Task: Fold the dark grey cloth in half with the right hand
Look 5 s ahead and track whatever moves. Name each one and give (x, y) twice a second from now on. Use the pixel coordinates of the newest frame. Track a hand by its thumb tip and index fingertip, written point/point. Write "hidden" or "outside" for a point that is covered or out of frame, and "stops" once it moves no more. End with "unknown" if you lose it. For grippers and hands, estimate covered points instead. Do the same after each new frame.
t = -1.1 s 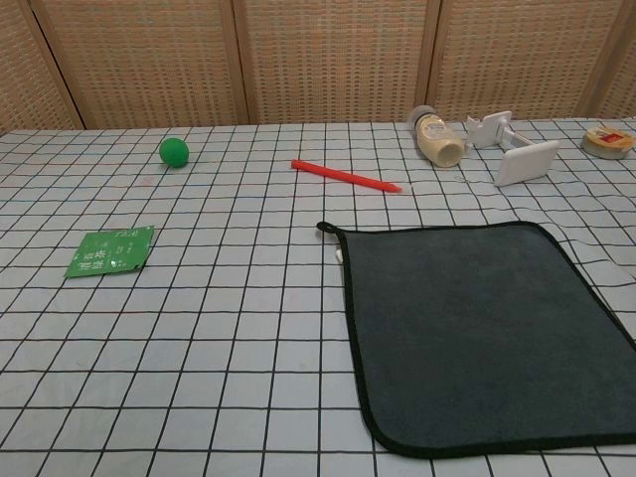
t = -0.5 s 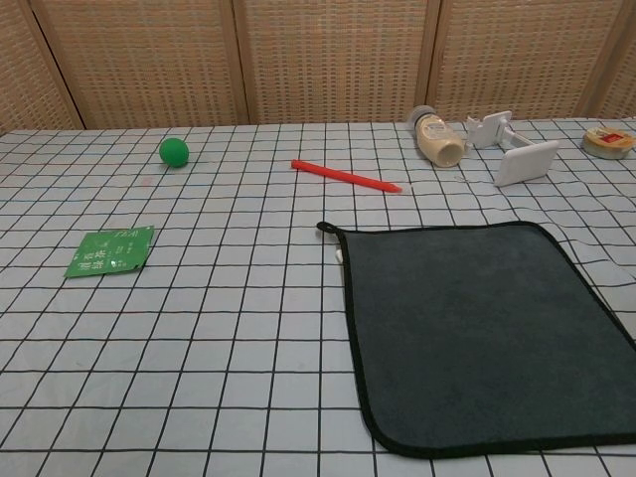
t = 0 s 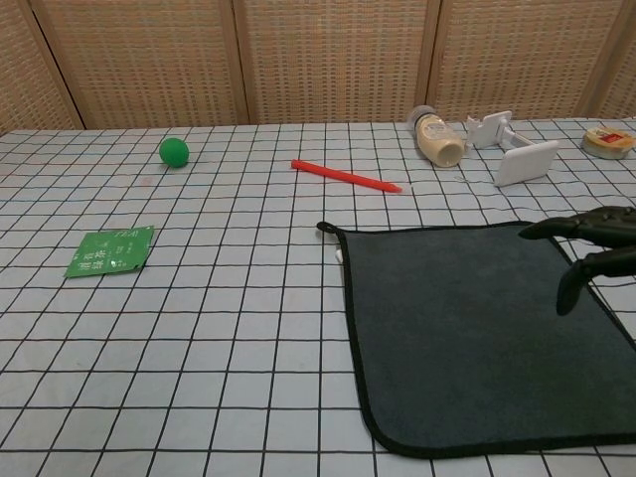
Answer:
dark grey cloth with yellow underside: (493, 339) (493, 339) (493, 339) (493, 339) (493, 337) (489, 331) (479, 312) (465, 288) (467, 274) (467, 264) (467, 265)
right robot hand: (634, 366)/(562, 313) (595, 427)/(527, 377) (577, 446)/(519, 404) (573, 449)/(518, 412) (558, 431)/(521, 413) (539, 394)/(520, 387) (506, 334)/(495, 328) (467, 266)/(457, 256) (454, 241)/(444, 231) (451, 224)/(441, 214) (451, 226)/(432, 201)

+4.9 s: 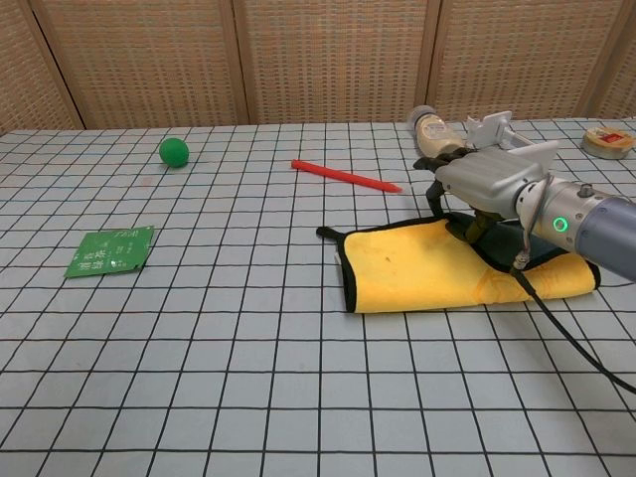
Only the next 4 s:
right robot hand: (449, 226)/(439, 216) (462, 231)/(410, 151) (529, 266)/(486, 215) (550, 288)/(515, 252) (534, 273)/(520, 259) (533, 247)/(524, 241) (544, 221)/(539, 211) (554, 240)/(527, 153) (560, 209)/(534, 109)

